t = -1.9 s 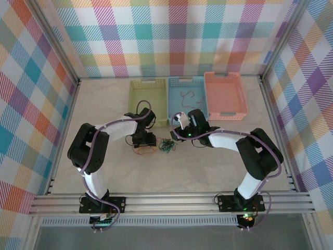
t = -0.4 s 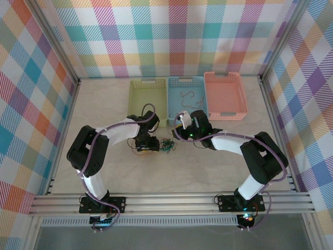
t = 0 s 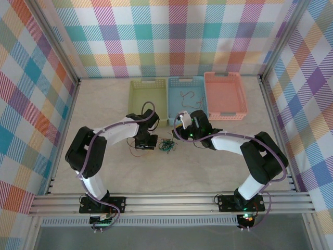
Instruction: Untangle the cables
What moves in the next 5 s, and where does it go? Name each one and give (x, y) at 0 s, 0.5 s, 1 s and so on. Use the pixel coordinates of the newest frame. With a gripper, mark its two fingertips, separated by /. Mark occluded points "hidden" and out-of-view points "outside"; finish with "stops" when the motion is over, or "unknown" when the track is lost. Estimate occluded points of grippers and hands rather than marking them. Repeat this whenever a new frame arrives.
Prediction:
orange cable: (146, 146) (148, 133) (151, 102) (158, 92) (164, 89) (186, 74) (191, 70) (193, 65) (194, 64) (192, 73) (190, 88)
robot's left gripper: (151, 149)/(151, 149) (150, 109)/(150, 109) (155, 52)/(155, 52) (162, 50)/(163, 50) (164, 54)/(164, 54) (152, 79)/(168, 78) (135, 106)/(154, 106) (133, 134)/(150, 133) (134, 140)/(150, 139) (134, 141)/(150, 140) (135, 144)/(150, 143)
robot's right gripper: (172, 131)/(175, 128) (182, 126)/(186, 124) (185, 125)/(191, 123) (168, 113)/(176, 104) (162, 95)/(163, 94) (181, 60)/(181, 60) (186, 51)/(187, 51) (188, 40)/(188, 40) (190, 30)/(190, 30) (186, 50)/(186, 50) (184, 71)/(186, 71)

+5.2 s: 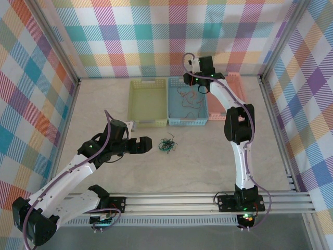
orange cable: (188, 94) (187, 99) (184, 100) stops
robot's left gripper: (135, 144)/(150, 143) (135, 144)/(150, 143) (139, 144)/(153, 142) (139, 144)/(153, 142) (146, 145)/(158, 144) (147, 143)/(158, 142) (148, 143)/(158, 142) (150, 146)/(161, 144) (158, 144)/(170, 142) (162, 145)/(176, 144) (163, 148)/(172, 148)
robot's right gripper: (184, 78)/(189, 77) (183, 97)/(189, 91) (193, 91)/(197, 84) (187, 88)/(194, 84) (173, 129)/(177, 124) (168, 138)/(172, 130) (169, 133)/(169, 132) (169, 128)/(169, 127) (173, 124)/(173, 124) (175, 125)/(175, 124) (178, 123)/(179, 123)

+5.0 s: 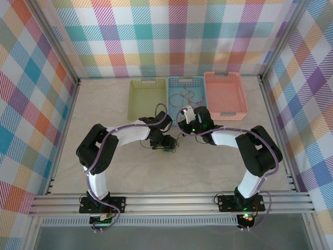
green cable: (169, 146) (165, 147) (164, 148) (159, 150) (184, 151) stops
black cable: (171, 144) (170, 144) (168, 145) (163, 147) (186, 148) stops
robot's left gripper: (163, 148)/(172, 148) (161, 151)/(165, 152) (157, 152)/(161, 152) (150, 152)/(153, 152) (144, 153)/(148, 153) (162, 146)/(176, 147) (174, 141)/(186, 141) (179, 140)/(191, 140) (183, 141)/(190, 141) (181, 144)/(186, 144) (177, 148)/(182, 149)
robot's right gripper: (178, 123)/(179, 123) (183, 122)/(184, 121) (181, 122)/(181, 122) (182, 122)/(182, 122) (189, 117)/(190, 116) (189, 117)/(189, 117) (189, 117)/(189, 117) (189, 116)/(190, 116) (189, 116)/(190, 116) (191, 115)/(192, 115) (196, 114)/(197, 114)

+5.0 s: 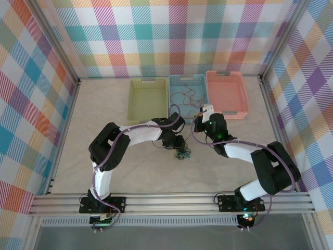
green cable: (182, 153) (177, 156) (161, 158) (149, 157) (147, 156) (148, 154) (150, 153) (149, 155) (147, 159) (149, 164) (150, 165)
black cable: (184, 148) (180, 151) (168, 151) (160, 149) (158, 148) (160, 147) (161, 146) (161, 147) (159, 150) (162, 153) (160, 155)
robot's left gripper: (177, 148)/(182, 149) (172, 152)/(176, 152) (158, 154)/(161, 154) (146, 153)/(149, 153) (141, 152)/(144, 152) (151, 138)/(159, 138) (161, 141)/(170, 142) (160, 145)/(167, 146) (154, 152)/(160, 153) (151, 155)/(156, 156) (152, 155)/(155, 156)
robot's right gripper: (196, 114)/(196, 114) (200, 115)/(201, 115) (205, 113)/(205, 113) (208, 113)/(208, 113) (210, 112)/(210, 113) (209, 113)/(209, 113) (209, 113)/(209, 113) (209, 113)/(209, 113) (211, 113)/(211, 113) (220, 115)/(220, 115) (216, 114)/(223, 115)

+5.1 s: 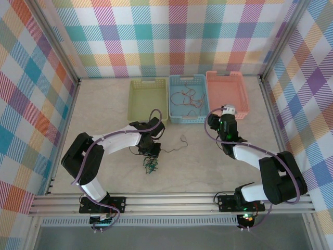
green cable: (150, 165) (152, 164) (153, 162) (155, 161) (155, 161) (156, 161) (155, 162) (155, 161) (155, 160) (156, 160) (158, 160)
black cable: (160, 156) (160, 155) (161, 155) (161, 155) (161, 155) (161, 155) (161, 154) (161, 153) (162, 151) (164, 149) (168, 147)
robot's left gripper: (153, 155)/(156, 155) (155, 154)/(157, 155) (156, 151)/(157, 151) (157, 151)/(157, 151) (157, 151)/(158, 151) (158, 150)/(159, 150) (153, 154)/(159, 154) (154, 147)/(164, 148) (159, 149)/(161, 149) (161, 151)/(163, 151) (162, 153)/(164, 153)
robot's right gripper: (213, 114)/(222, 115) (190, 115)/(197, 112) (175, 129)/(179, 122) (167, 142)/(169, 133) (164, 149)/(165, 139) (164, 146)/(164, 144) (165, 140)/(165, 140) (167, 138)/(167, 138) (168, 137)/(168, 136) (174, 131)/(175, 130) (186, 122)/(187, 122)

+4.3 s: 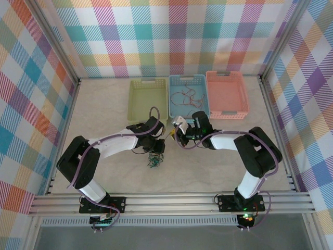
green cable: (156, 160) (157, 160) (159, 161) (161, 161) (165, 155) (166, 154) (166, 154) (166, 155) (164, 162) (161, 164) (159, 166)
black cable: (162, 149) (166, 148) (170, 146) (174, 145) (176, 141) (176, 141) (176, 141) (176, 141) (177, 142) (178, 143) (178, 145)
robot's left gripper: (160, 150)/(162, 150) (161, 153)/(163, 153) (165, 151)/(166, 151) (163, 153)/(165, 153) (167, 141)/(174, 142) (172, 138)/(182, 139) (170, 146)/(178, 147) (172, 148)/(175, 148) (165, 155)/(169, 156) (162, 157)/(164, 158) (158, 159)/(161, 160)
robot's right gripper: (171, 134)/(171, 134) (181, 125)/(181, 124) (194, 122)/(194, 122) (197, 118)/(197, 118) (196, 116)/(196, 116) (196, 116)/(196, 116) (196, 116)/(196, 116) (196, 116)/(196, 116) (199, 114)/(200, 114) (210, 113)/(210, 113) (214, 115)/(214, 115)

